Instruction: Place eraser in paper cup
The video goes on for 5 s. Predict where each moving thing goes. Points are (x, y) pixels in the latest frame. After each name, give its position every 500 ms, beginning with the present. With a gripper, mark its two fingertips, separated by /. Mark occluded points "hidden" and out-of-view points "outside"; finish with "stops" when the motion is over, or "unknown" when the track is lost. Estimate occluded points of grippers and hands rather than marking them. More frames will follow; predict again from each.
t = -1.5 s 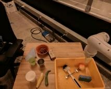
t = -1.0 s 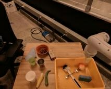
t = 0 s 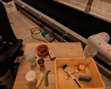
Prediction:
robot's right gripper: (86, 63)/(83, 53) (86, 63)/(83, 53) (86, 61)/(83, 51) (79, 51)/(75, 40) (70, 48)/(62, 39) (69, 47)/(61, 39) (65, 46)/(56, 40) (63, 46)/(55, 40) (63, 46)/(55, 40) (59, 48)/(51, 44) (58, 51)/(49, 47)

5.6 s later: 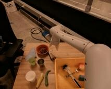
whiteboard eraser: (52, 55) (52, 55) (52, 55) (52, 55) (52, 55) (52, 55) (54, 53) (55, 51) (49, 51) (43, 52) (41, 53)
robot's right gripper: (58, 51)/(49, 48) (57, 54)/(49, 51) (57, 55)/(48, 53) (57, 56)/(48, 54) (56, 56)/(47, 55) (54, 57)/(49, 57) (55, 55)/(54, 55) (57, 51)/(56, 51) (52, 50)/(51, 49) (44, 52)/(44, 52) (40, 57)/(39, 56)

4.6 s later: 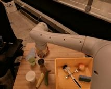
whiteboard eraser: (42, 52) (40, 53) (39, 54) (35, 59) (30, 66) (29, 67) (28, 68) (27, 73) (29, 74) (30, 74) (30, 74)
robot's right gripper: (42, 54)/(42, 54) (40, 57)/(39, 56) (40, 56)/(39, 56) (37, 61)/(36, 61) (31, 69)/(30, 69) (28, 71)/(27, 71) (28, 71)/(27, 71) (28, 75)/(27, 75) (29, 77)/(28, 77) (30, 77)/(29, 77) (31, 77)/(30, 77)

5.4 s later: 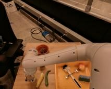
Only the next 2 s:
robot's right gripper: (32, 77)/(27, 77) (36, 78)/(22, 78) (36, 78)/(21, 78) (39, 74)/(23, 74) (48, 63)/(33, 62)

